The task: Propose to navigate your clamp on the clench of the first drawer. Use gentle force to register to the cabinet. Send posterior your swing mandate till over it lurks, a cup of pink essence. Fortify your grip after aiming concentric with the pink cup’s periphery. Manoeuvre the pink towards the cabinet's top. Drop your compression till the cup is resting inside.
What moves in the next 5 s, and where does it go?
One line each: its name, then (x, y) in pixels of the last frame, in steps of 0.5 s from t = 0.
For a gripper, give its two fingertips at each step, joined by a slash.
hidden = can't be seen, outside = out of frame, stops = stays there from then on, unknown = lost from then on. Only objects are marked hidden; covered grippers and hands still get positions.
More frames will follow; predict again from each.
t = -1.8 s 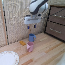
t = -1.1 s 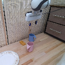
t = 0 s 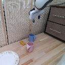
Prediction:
gripper: (39, 19)/(34, 22) (40, 18)/(36, 21) (42, 17)/(38, 21) (43, 17)/(40, 22) (45, 17)/(42, 22) (48, 16)/(46, 22) (53, 14)/(51, 21) (57, 14)/(56, 20) (58, 14)/(57, 20) (60, 14)/(59, 20) (61, 15)/(59, 20)

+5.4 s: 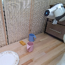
brown fabric drawer: (58, 15) (57, 16) (57, 16) (56, 17) (55, 18) (55, 18) (54, 19) (54, 19) (53, 20) stops
gripper: (60, 16)/(59, 19) (58, 16)/(58, 17) (56, 17)/(56, 18) (55, 17)/(54, 19) (54, 18)/(53, 19) (53, 18)/(52, 19) (47, 20)/(47, 21) (48, 18)/(47, 21) (49, 12)/(46, 18) (46, 11)/(43, 18) (44, 14)/(42, 21)

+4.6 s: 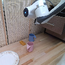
gripper: (45, 12)/(43, 18) (45, 15)/(42, 22) (46, 17)/(43, 23) (47, 20)/(43, 26) (45, 24)/(41, 29) (42, 27)/(37, 31) (39, 31)/(33, 34) (38, 35)/(32, 37) (37, 39)/(31, 42) (38, 43)/(32, 45) (37, 44)/(32, 45)

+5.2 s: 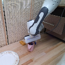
pink cup: (31, 46) (30, 45) (29, 41) (30, 34) (30, 25) (32, 16) (35, 10) (40, 6) (46, 2) (53, 0) (53, 6)
gripper: (36, 44)/(33, 45) (34, 43)/(33, 44) (33, 39)/(33, 40) (34, 33)/(33, 33) (35, 25)/(34, 25) (36, 17)/(36, 17) (37, 10)/(37, 10) (40, 2)/(40, 2) outside outside (57, 6)/(56, 6)

